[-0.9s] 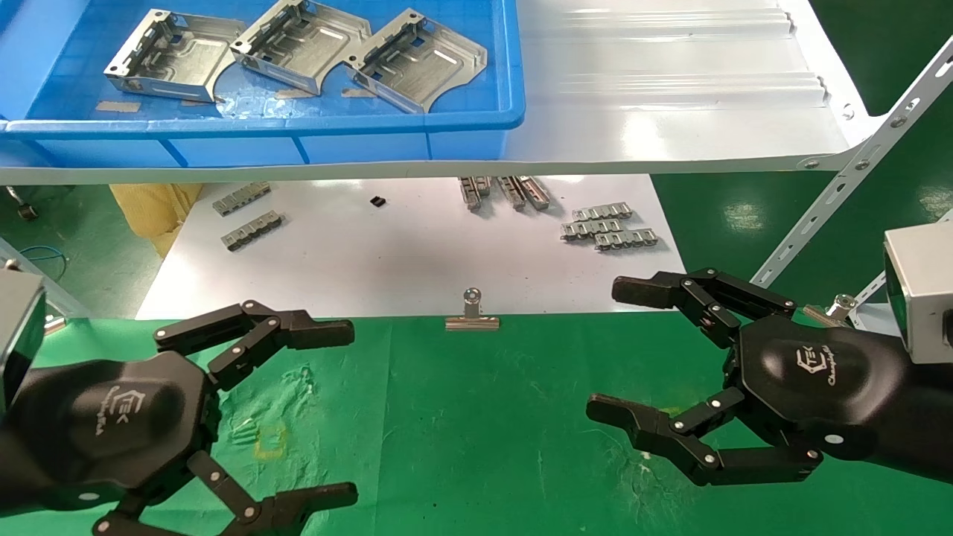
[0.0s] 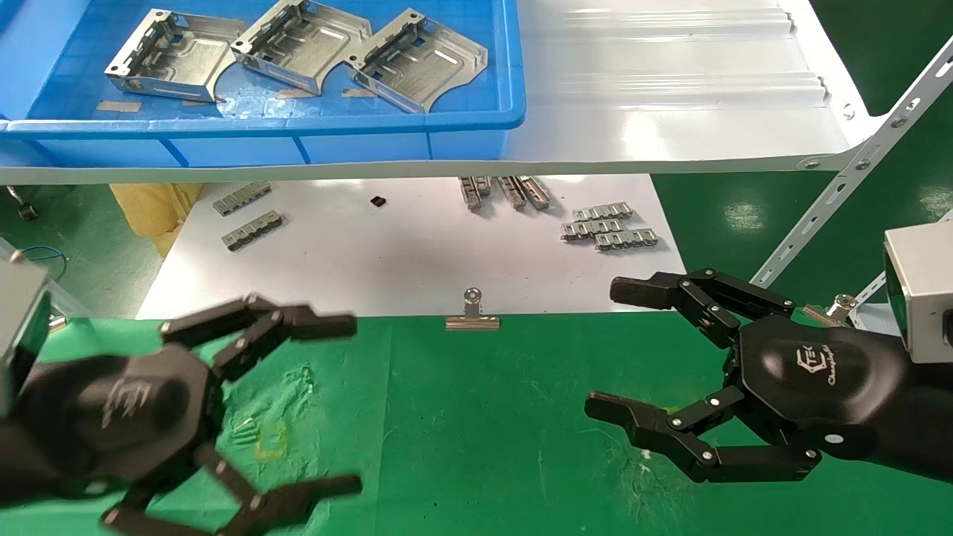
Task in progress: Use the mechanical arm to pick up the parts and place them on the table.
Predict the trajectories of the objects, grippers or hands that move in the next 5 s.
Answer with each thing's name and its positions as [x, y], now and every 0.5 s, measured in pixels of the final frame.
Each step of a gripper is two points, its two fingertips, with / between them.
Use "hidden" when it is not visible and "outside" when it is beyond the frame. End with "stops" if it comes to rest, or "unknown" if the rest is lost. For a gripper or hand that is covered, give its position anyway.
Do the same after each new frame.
silver stamped metal bracket: [418, 61] [418, 61] [418, 61] [418, 61] [418, 61] [418, 61] [416, 62] [405, 37] [392, 4] [347, 172] [304, 352]
left gripper: [356, 325]/[360, 484] [366, 145]/[401, 244] [385, 29]/[432, 69] [395, 19]/[436, 33] [371, 27]/[420, 58] [378, 32]/[413, 58] [388, 40]/[402, 51] [368, 23]/[378, 27] [340, 0]/[351, 0] [313, 125]/[321, 136] [302, 295]/[305, 315]
right gripper: [610, 289]/[585, 404] [595, 303]/[577, 380] [583, 318]/[573, 357] [579, 328]/[575, 343] stops

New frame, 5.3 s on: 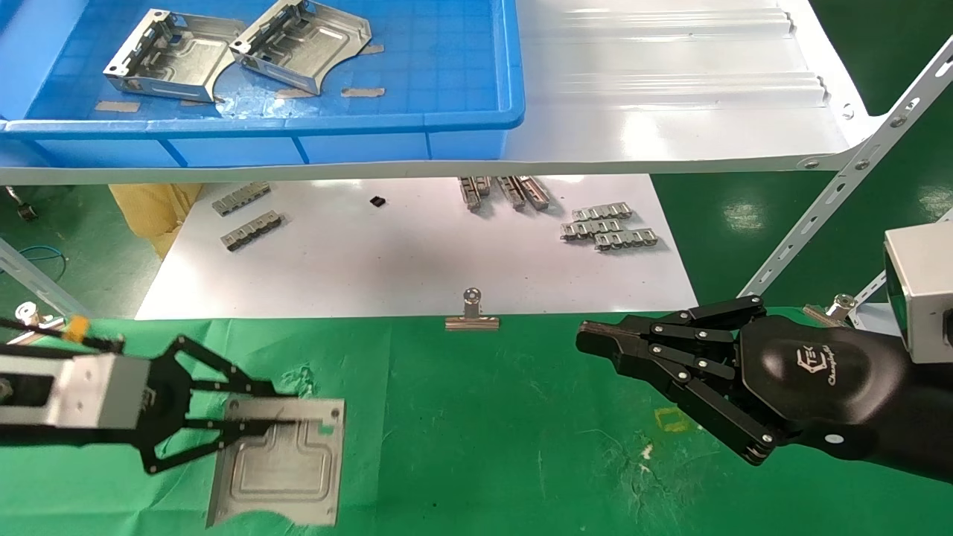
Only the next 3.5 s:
silver stamped metal bracket: [278, 460] [272, 457] [264, 454] [265, 450] stops
left gripper: [295, 398]/[295, 423] [289, 400]/[289, 423] [281, 400]/[283, 421] [297, 368]/[299, 415] [322, 320]/[325, 405] [335, 313]/[341, 420] [347, 311]/[356, 432] [351, 320]/[359, 463]
right gripper: [579, 329]/[576, 341] [579, 329]/[576, 341] [579, 329]/[576, 341] [579, 329]/[576, 341] [579, 329]/[576, 341] [581, 323]/[573, 348] [593, 302]/[573, 377] [608, 290]/[584, 400]

